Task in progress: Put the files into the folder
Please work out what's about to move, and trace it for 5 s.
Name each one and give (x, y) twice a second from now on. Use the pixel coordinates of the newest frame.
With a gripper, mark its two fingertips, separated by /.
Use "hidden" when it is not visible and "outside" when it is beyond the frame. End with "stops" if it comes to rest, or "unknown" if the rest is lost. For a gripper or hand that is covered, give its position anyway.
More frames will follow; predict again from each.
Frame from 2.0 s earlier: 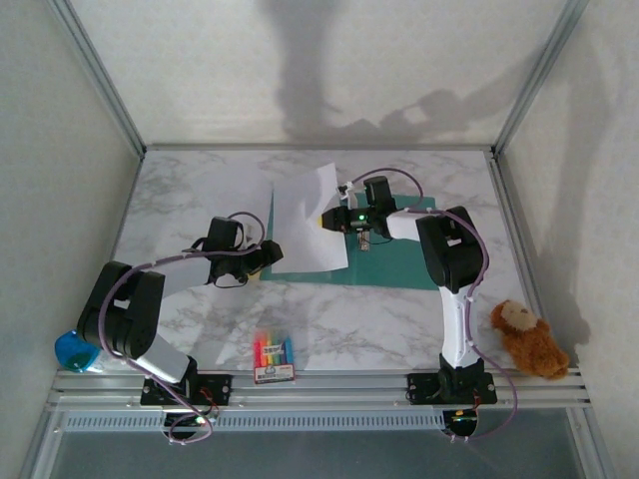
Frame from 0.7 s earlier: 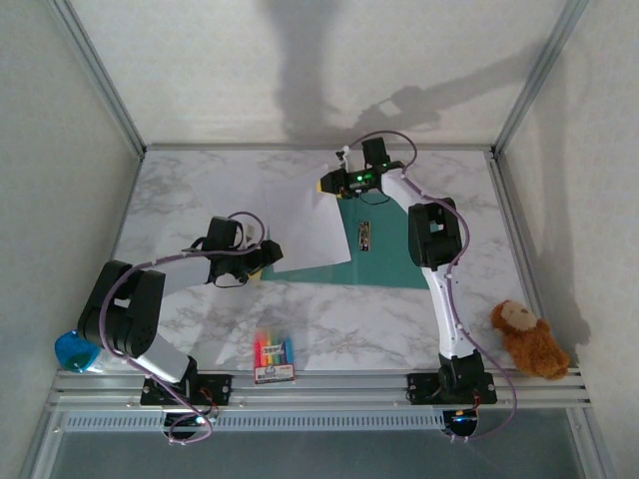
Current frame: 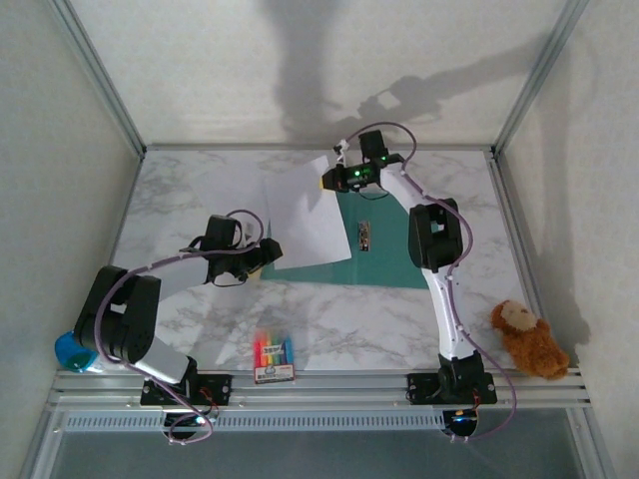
white sheet of paper: (306, 216) (311, 210) (316, 207) (317, 211) (316, 214) (317, 211) (317, 210) (314, 214) (312, 219) (309, 222) (307, 225)
robot's right gripper: (320, 186)/(320, 186) (324, 171)/(324, 171) (324, 176)/(324, 176) (327, 190)/(331, 191) (328, 196)/(330, 197) (329, 196)/(329, 196) (329, 199)/(329, 199) (327, 205)/(327, 205) (326, 206)/(326, 206) (322, 210)/(322, 210) (321, 213)/(321, 213)

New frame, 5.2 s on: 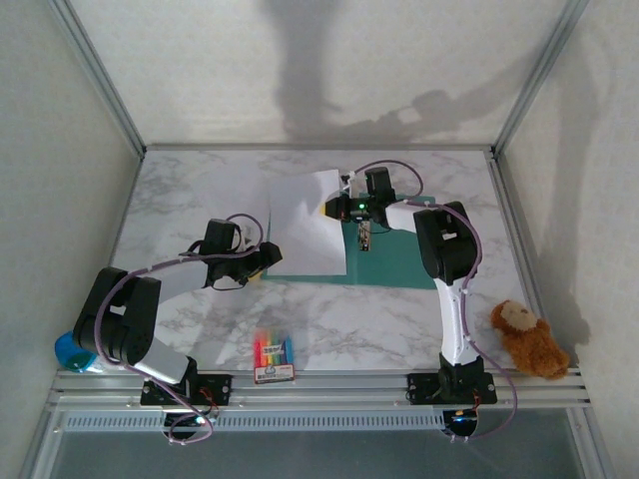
robot's left gripper: (261, 270)/(280, 258) (261, 272)/(279, 259) (261, 272)/(279, 259) (260, 272)/(278, 259) (259, 271)/(277, 259) (253, 269)/(271, 256) (248, 268)/(266, 255) (248, 269)/(266, 256) (248, 269)/(266, 256) (248, 270)/(266, 257) (246, 261)/(265, 248)

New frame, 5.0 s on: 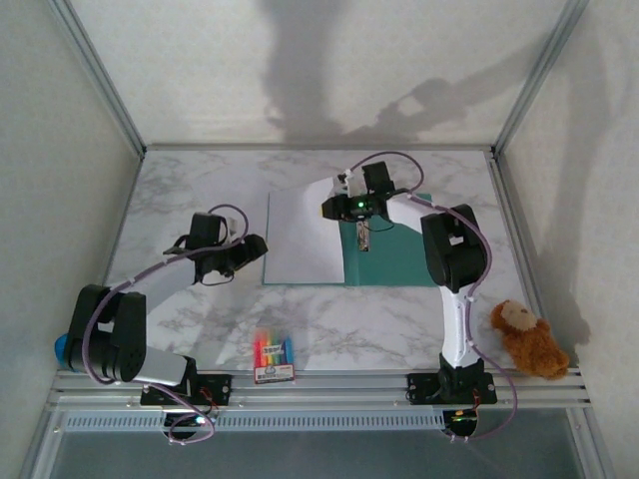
robot's left gripper: (246, 261)/(264, 249) (279, 214)/(301, 209) (310, 213)/(331, 212) (316, 229)/(336, 229) (318, 231)/(338, 230) (314, 232)/(334, 231) (311, 232)/(331, 231) (315, 234)/(335, 233) (322, 238)/(340, 239) stops
robot's right gripper: (321, 213)/(328, 214) (358, 216)/(367, 218) (377, 228)/(387, 233) (380, 232)/(388, 238) stops

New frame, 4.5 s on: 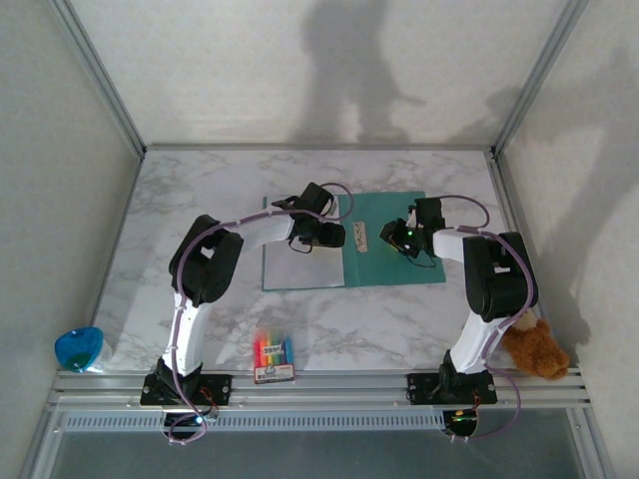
white sheet of paper: (304, 242) (302, 242) (301, 241) (300, 240) (298, 239) (293, 237) stops
robot's left gripper: (323, 240)/(340, 241) (319, 241)/(337, 242) (316, 239)/(334, 240) (315, 237)/(335, 239) (312, 217)/(337, 218) (303, 215)/(328, 214) (297, 201)/(328, 199) (323, 222)/(355, 223) (327, 235)/(359, 235) (343, 244)/(357, 245) (343, 249)/(352, 250)
robot's right gripper: (382, 236)/(389, 241) (382, 236)/(389, 241) (382, 235)/(389, 241) (381, 235)/(388, 240) (379, 238)/(385, 244) (371, 248)/(379, 255) (371, 236)/(380, 242) (385, 232)/(394, 239) (393, 235)/(402, 242) stops

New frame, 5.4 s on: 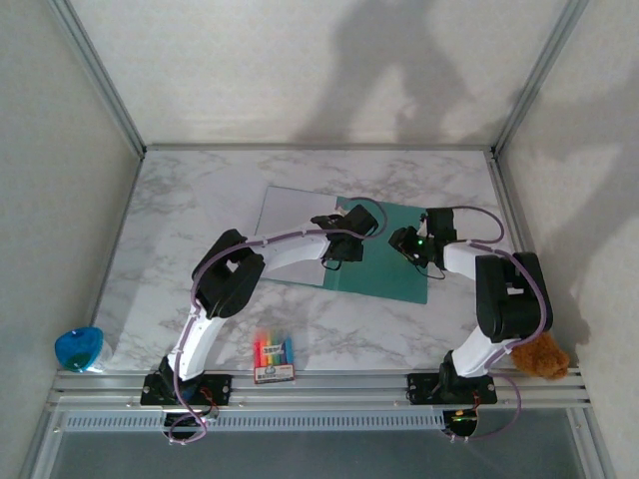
robot's left gripper: (344, 250)/(351, 251) (344, 253)/(350, 253) (346, 253)/(349, 253) (347, 253)/(349, 254) (348, 254)/(349, 254) (348, 253)/(349, 253) (346, 241)/(348, 241) (344, 223)/(355, 224) (336, 228)/(346, 229) (338, 238)/(344, 239) (350, 221)/(355, 221)

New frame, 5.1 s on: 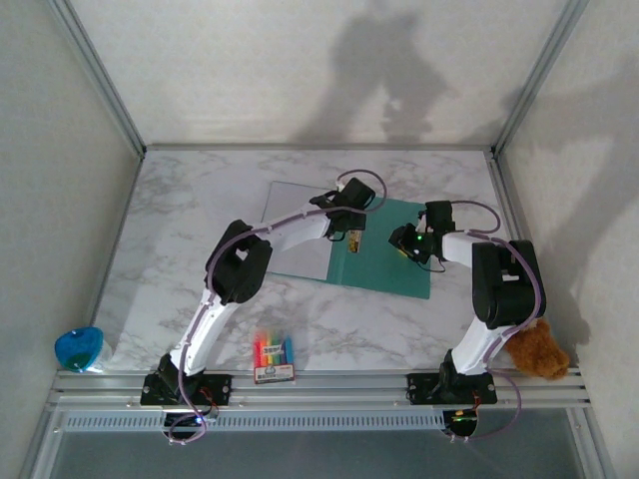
robot's left gripper: (349, 216)/(355, 216) (334, 205)/(343, 205) (265, 191)/(284, 186) (247, 220)/(262, 210) (241, 229)/(256, 219) (214, 259)/(232, 250) (188, 253)/(207, 242) (161, 245)/(184, 222) (161, 263)/(181, 240) (165, 266)/(185, 244) (168, 267)/(188, 246)
robot's right gripper: (392, 242)/(399, 248) (392, 242)/(399, 248) (395, 237)/(403, 244) (396, 229)/(404, 236) (393, 211)/(401, 220) (348, 208)/(356, 215) (290, 219)/(299, 222) (255, 233)/(266, 235) (238, 245)/(249, 246) stops

